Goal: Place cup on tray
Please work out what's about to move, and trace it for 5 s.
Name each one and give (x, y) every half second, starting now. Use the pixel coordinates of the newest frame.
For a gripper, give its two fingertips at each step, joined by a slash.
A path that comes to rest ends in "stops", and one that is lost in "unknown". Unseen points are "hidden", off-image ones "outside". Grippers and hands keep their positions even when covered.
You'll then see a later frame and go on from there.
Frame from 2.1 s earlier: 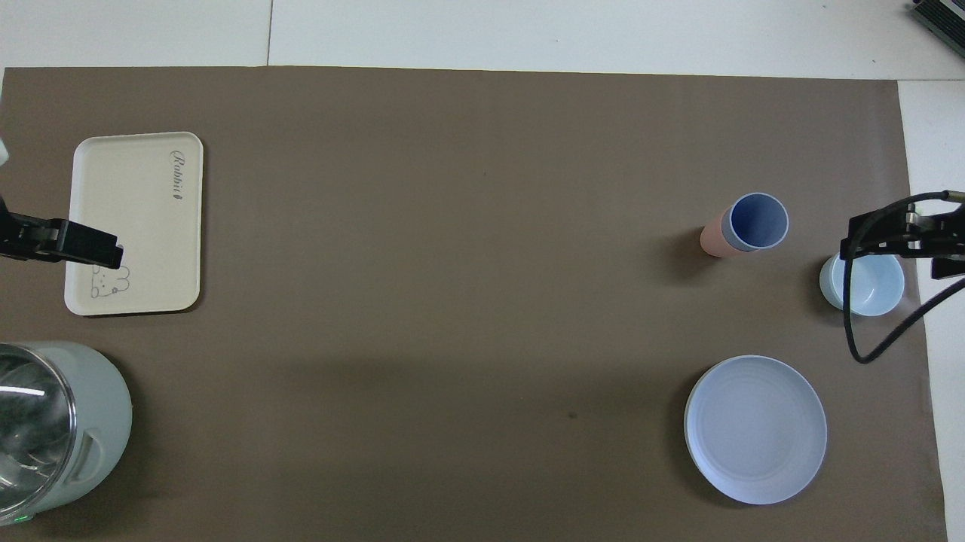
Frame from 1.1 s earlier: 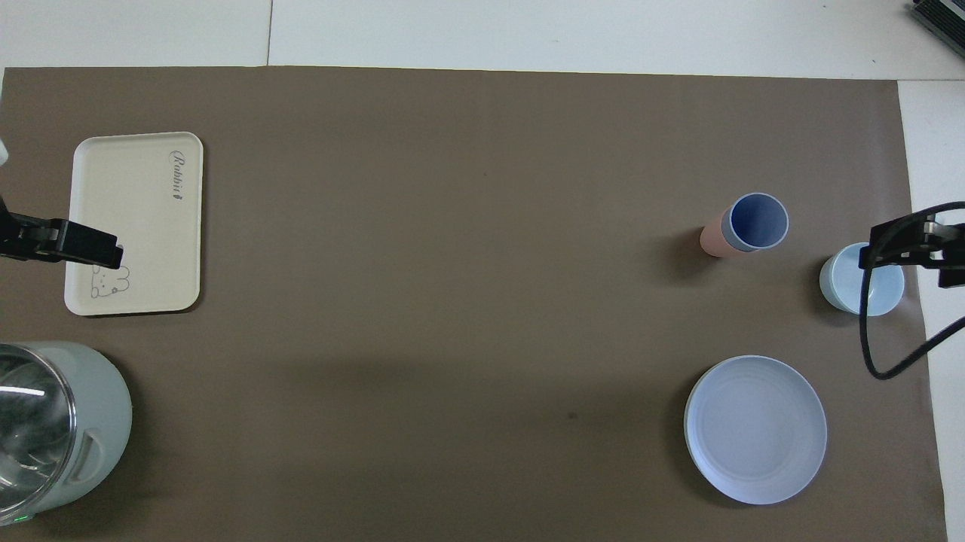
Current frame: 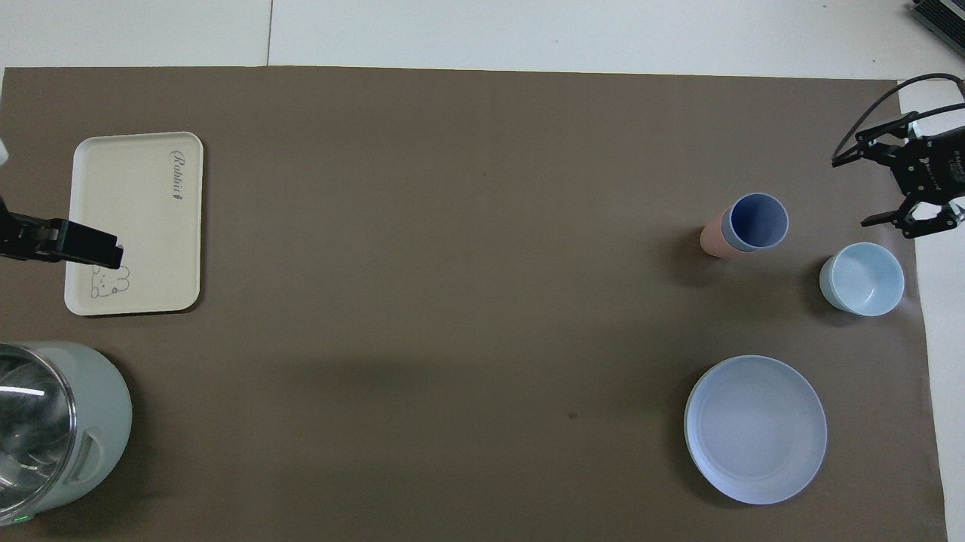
blue cup: (748, 226) (748, 226) (748, 226) (748, 226) (743, 226) (686, 226) (559, 232) (471, 232) (445, 232) stops
pink cup: (734, 232) (734, 232) (734, 232) (734, 232) (730, 232) (681, 232) (563, 235) (481, 236) (458, 236) stops
robot's left gripper: (112, 257)/(25, 250) (112, 257)/(25, 250) (112, 257)/(25, 250) (112, 257)/(25, 250) (112, 257)/(25, 250) (112, 257)/(25, 250) (112, 257)/(25, 250) (112, 257)/(25, 250) (212, 236)/(135, 247) (395, 225)/(342, 258) (419, 214)/(379, 244)
robot's right gripper: (865, 218)/(837, 164) (812, 219)/(798, 165) (771, 248)/(761, 197) (756, 255)/(748, 203) (738, 254)/(732, 202) (684, 255)/(673, 211) (563, 270)/(549, 221) (476, 270)/(471, 216) (460, 271)/(456, 217) stops

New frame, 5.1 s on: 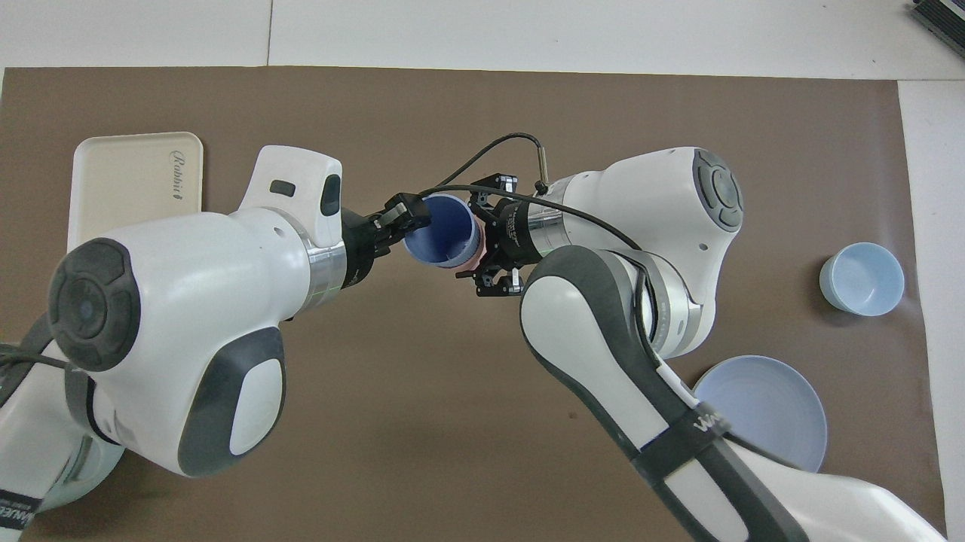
blue cup: (442, 232) (452, 225) (375, 216) (187, 184) (102, 181) (104, 203) (115, 212) stops
pink cup: (455, 236) (462, 234) (465, 231) (582, 206) (696, 213) (733, 225) (742, 227) stops
robot's left gripper: (422, 213)/(384, 241) (418, 230)/(414, 233) (334, 224)/(330, 226) (116, 179)/(113, 181) (27, 181)/(24, 182) (74, 210)/(71, 211) (66, 191)/(18, 198) (83, 222)/(10, 207) (182, 268)/(110, 258) (155, 265)/(71, 258) (113, 267)/(24, 261)
robot's right gripper: (461, 271)/(457, 217) (467, 267)/(464, 213) (470, 264)/(468, 210) (583, 238)/(584, 189) (689, 238)/(695, 192) (718, 253)/(723, 210) (734, 256)/(743, 205) (776, 269)/(771, 216) (854, 267)/(817, 230) (831, 285)/(772, 271) (821, 286)/(754, 279)

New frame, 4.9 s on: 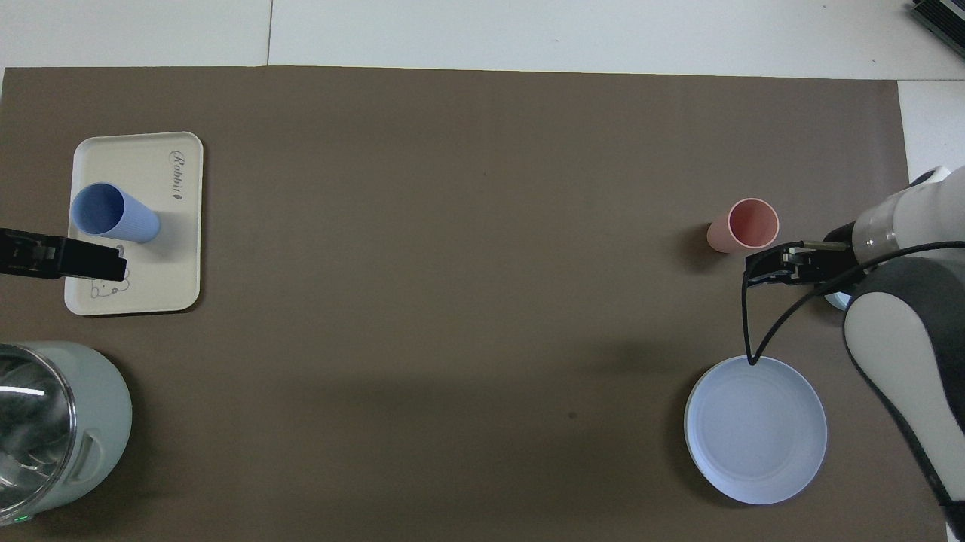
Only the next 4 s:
robot's right gripper: (813, 287)/(747, 280) (869, 268)/(792, 262) stops

